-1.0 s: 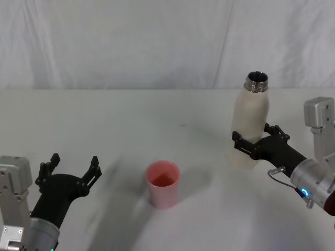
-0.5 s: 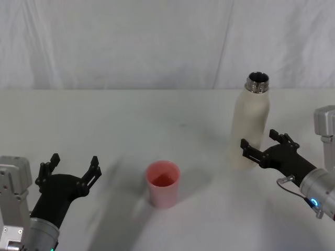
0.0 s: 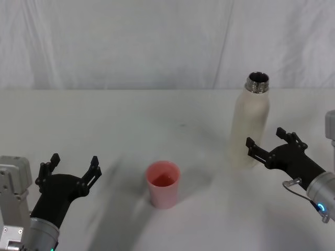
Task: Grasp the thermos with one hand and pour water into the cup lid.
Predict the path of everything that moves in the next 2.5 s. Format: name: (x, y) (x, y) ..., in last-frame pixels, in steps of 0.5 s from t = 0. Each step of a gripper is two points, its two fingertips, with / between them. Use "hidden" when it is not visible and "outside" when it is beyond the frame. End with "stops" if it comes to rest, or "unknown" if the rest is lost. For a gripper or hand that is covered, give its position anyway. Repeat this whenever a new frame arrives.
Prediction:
robot's right gripper: (248, 137)/(276, 129) (251, 141)/(281, 133) (237, 153)/(266, 142) (229, 159)/(258, 146) stops

